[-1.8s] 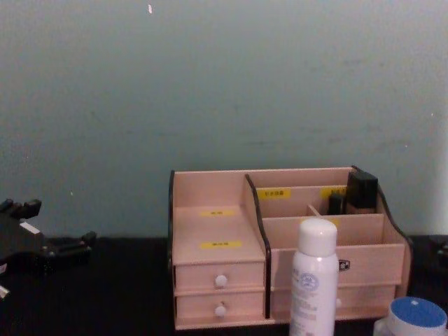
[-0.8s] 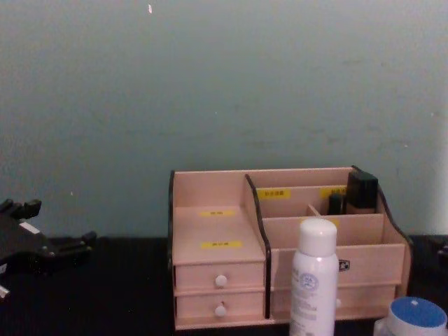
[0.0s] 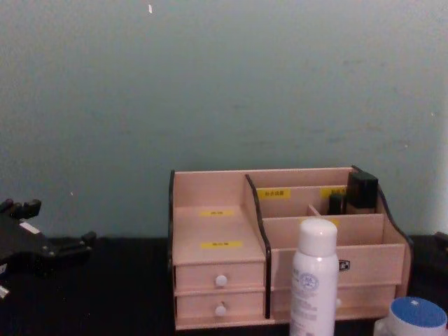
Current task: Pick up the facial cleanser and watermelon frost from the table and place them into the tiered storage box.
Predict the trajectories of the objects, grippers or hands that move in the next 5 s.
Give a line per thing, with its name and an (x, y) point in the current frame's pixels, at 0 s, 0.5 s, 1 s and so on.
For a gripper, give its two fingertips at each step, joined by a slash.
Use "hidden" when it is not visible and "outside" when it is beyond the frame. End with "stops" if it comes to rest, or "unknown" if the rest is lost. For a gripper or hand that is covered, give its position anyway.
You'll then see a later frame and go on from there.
robot's right gripper: (444, 239)/outside (437, 253)/outside (381, 273)/(419, 235) (338, 305)/(374, 265) (318, 303)/(354, 266) (305, 300)/(342, 265) (296, 299)/(333, 267) (291, 297)/(328, 266) (292, 296)/(328, 266) (298, 289)/(321, 271) (299, 289)/(321, 271)

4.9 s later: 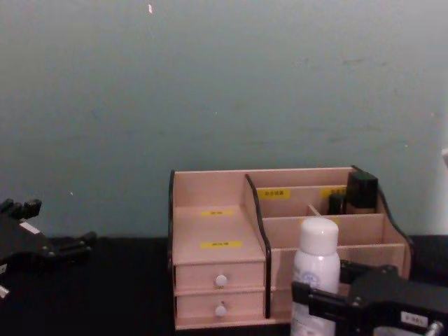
white spray bottle: (316, 292) (322, 267) (320, 216) (314, 157) (310, 145) (307, 151) (301, 161) (299, 171) (298, 181) (298, 191) (299, 194)
robot's right gripper: (298, 289)/(321, 271) (305, 277)/(326, 258) (302, 199)/(324, 187) (298, 151)/(322, 142) (294, 141)/(318, 134) (291, 147)/(315, 140) (285, 157)/(309, 150) (283, 172)/(307, 164) (284, 185)/(308, 177) (284, 191)/(307, 183) (284, 191)/(308, 182)

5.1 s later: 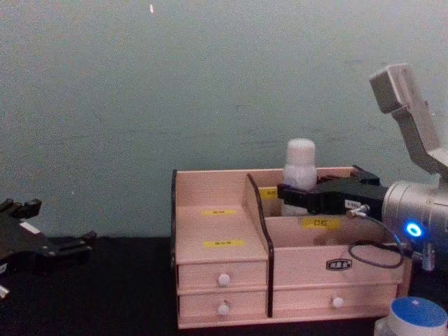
robot's right gripper: (283, 191)/(309, 182) (277, 194)/(316, 180) (280, 187)/(320, 172) (306, 172)/(346, 156) (351, 192)/(389, 172) (392, 240)/(430, 217) (407, 305)/(443, 278) (398, 318)/(435, 293) (395, 325)/(432, 300) (395, 328)/(433, 303) (397, 330)/(435, 306)

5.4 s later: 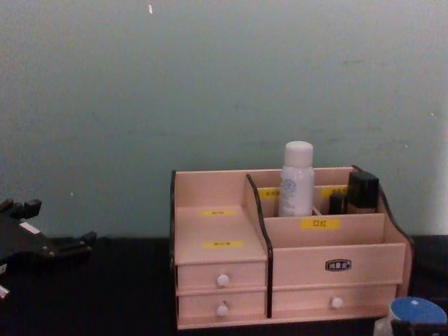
clear cream jar with blue lid: (414, 334) (414, 334) (415, 333) (410, 327) (406, 322) (381, 303) (335, 275) (294, 245) (259, 220) (238, 214) (227, 217)
robot's right gripper: (398, 329)/(436, 306) (399, 328)/(434, 306) (401, 325)/(429, 308) (402, 325)/(429, 308) (399, 316)/(425, 297) (369, 294)/(391, 272) (323, 266)/(344, 243) (276, 239)/(299, 215) (243, 208)/(268, 187) (223, 202)/(249, 185) (213, 207)/(239, 191)

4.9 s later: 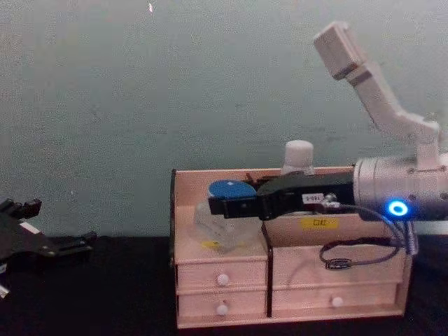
robot's right gripper: (214, 205)/(240, 189) (207, 211)/(234, 197) (207, 212)/(234, 198) (208, 212)/(235, 199) (207, 214)/(235, 200) (204, 216)/(240, 198) (209, 200)/(246, 181) (269, 193)/(301, 173) (406, 204)/(444, 184) outside outside

